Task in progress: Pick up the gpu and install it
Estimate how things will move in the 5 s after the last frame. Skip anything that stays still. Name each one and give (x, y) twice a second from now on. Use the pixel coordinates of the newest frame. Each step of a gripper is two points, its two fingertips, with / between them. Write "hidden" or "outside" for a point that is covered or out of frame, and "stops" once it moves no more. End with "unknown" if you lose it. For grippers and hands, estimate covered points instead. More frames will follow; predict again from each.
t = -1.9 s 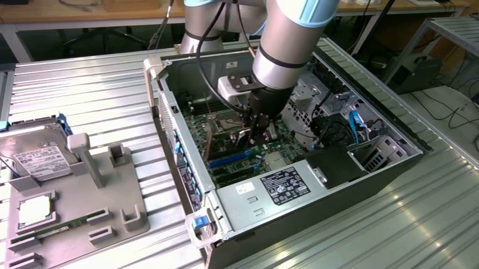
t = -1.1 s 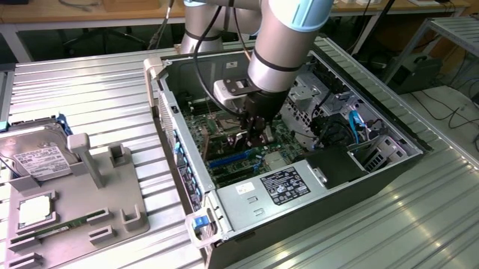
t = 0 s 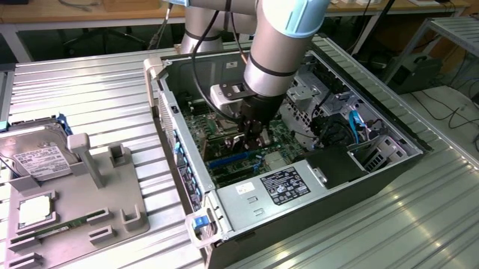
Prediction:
gripper: (241, 143)/(245, 149) (238, 144)/(242, 151) (237, 145)/(241, 152) (237, 146)/(240, 153) (236, 146)/(240, 153) (236, 147)/(239, 154) stops

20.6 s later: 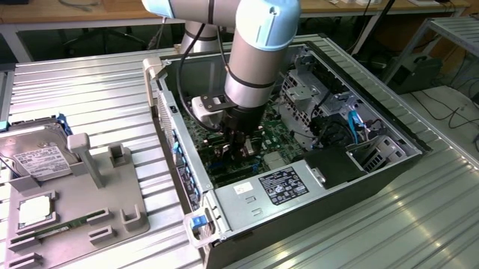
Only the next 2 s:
gripper: (228, 152)/(232, 160) (230, 143)/(235, 153) (231, 135)/(237, 145) (232, 134)/(237, 142) (234, 138)/(235, 138)

